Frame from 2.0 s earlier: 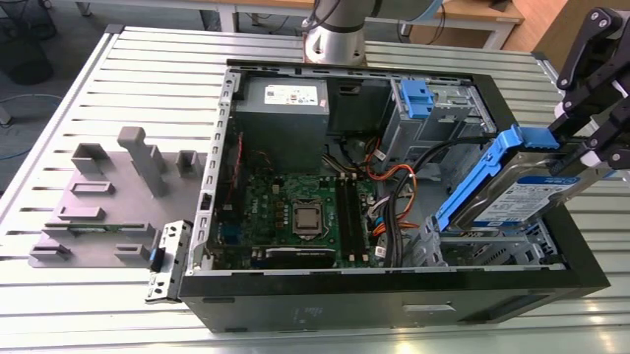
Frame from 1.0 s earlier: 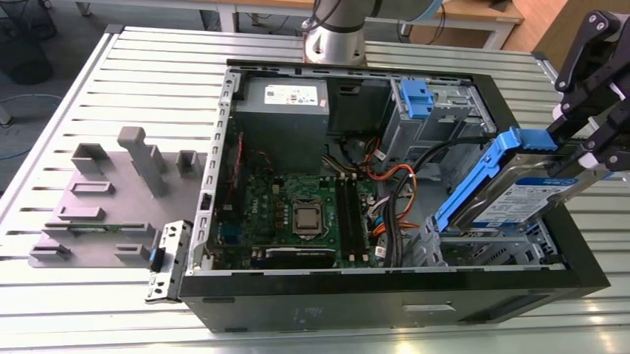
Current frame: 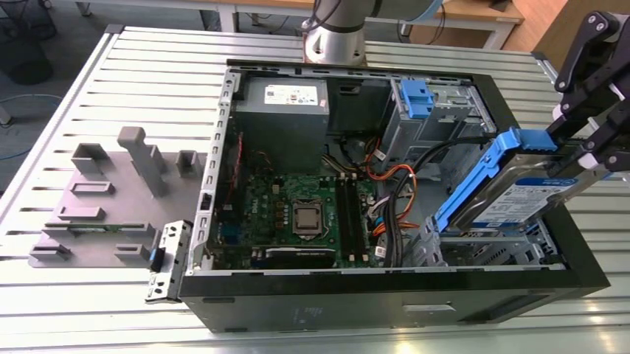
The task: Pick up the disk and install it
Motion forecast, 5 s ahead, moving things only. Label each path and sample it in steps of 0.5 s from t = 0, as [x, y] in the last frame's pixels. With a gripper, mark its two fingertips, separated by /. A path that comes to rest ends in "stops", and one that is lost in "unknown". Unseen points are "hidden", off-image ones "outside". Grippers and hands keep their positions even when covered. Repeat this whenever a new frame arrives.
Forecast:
hard disk in blue caddy: [517, 186] [514, 189] [509, 194] [503, 200] [498, 204] [493, 209] [489, 212] [487, 214] [485, 217] stops
black robot gripper: [544, 152]/[551, 172] [540, 157]/[547, 177] [534, 163]/[541, 183] [527, 170]/[534, 189] [521, 176]/[527, 194] [515, 181]/[521, 199] [510, 186]/[517, 204] [507, 189]/[514, 206] [504, 191]/[511, 208] [502, 194]/[508, 211] [500, 195]/[506, 212]

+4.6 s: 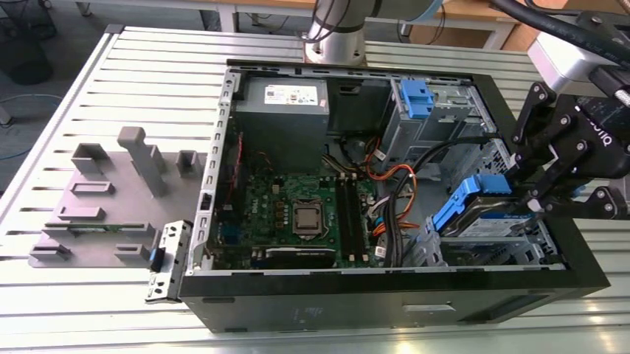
hard disk in blue caddy: [482, 219] [482, 220] [481, 220] [480, 220] [480, 221] [477, 224] [474, 228] [471, 231] stops
black robot gripper: [501, 195]/[507, 211] [500, 195]/[506, 212] [499, 196]/[505, 213] [499, 196]/[505, 214] [497, 197]/[503, 214] [494, 200]/[500, 218] [489, 203]/[495, 221] [486, 207]/[491, 224] stops

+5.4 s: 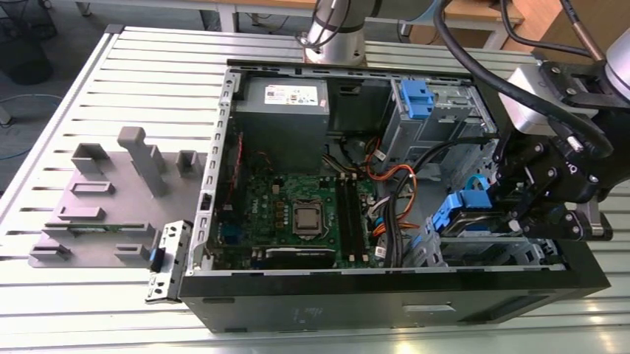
hard disk in blue caddy: [468, 233] [461, 242] [457, 248] stops

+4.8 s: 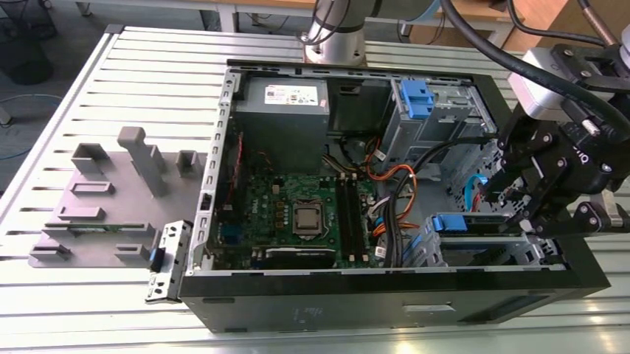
black robot gripper: [486, 193]/[499, 231] [484, 195]/[497, 233] [483, 196]/[496, 234] [483, 195]/[495, 234] [483, 195]/[495, 233] [482, 193]/[494, 232] [479, 186]/[490, 224] stops

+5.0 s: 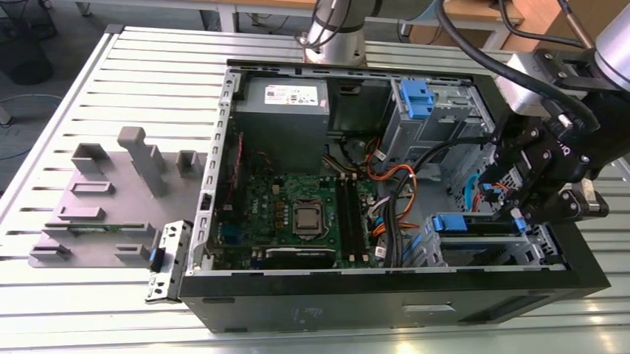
black robot gripper: [478, 182]/[490, 219] [478, 183]/[489, 220] [478, 184]/[489, 221] [480, 189]/[487, 216] [482, 197]/[485, 208] [482, 200]/[485, 206] [483, 201]/[485, 207] [483, 203]/[485, 208] [483, 206]/[485, 211] stops

